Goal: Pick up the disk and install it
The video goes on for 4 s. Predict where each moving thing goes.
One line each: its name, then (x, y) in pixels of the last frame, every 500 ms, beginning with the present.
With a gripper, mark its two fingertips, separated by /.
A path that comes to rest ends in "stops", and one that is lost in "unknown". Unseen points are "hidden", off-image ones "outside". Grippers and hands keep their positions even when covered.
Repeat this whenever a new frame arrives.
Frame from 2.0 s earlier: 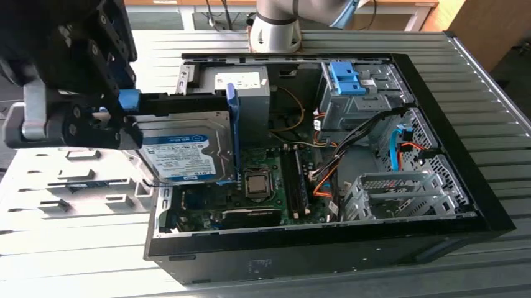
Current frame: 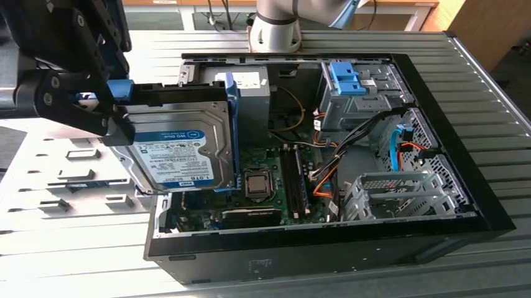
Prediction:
hard disk in blue caddy: (172, 137) (172, 137) (173, 137) (186, 135) (202, 132) (218, 127) (232, 122) (245, 118) (256, 114)
gripper: (145, 113)/(140, 139) (145, 113)/(140, 139) (146, 113)/(141, 138) (158, 112)/(154, 137) (175, 109)/(173, 134) (190, 104)/(188, 127) (203, 99)/(202, 121) (215, 94)/(216, 116) (229, 90)/(230, 111)

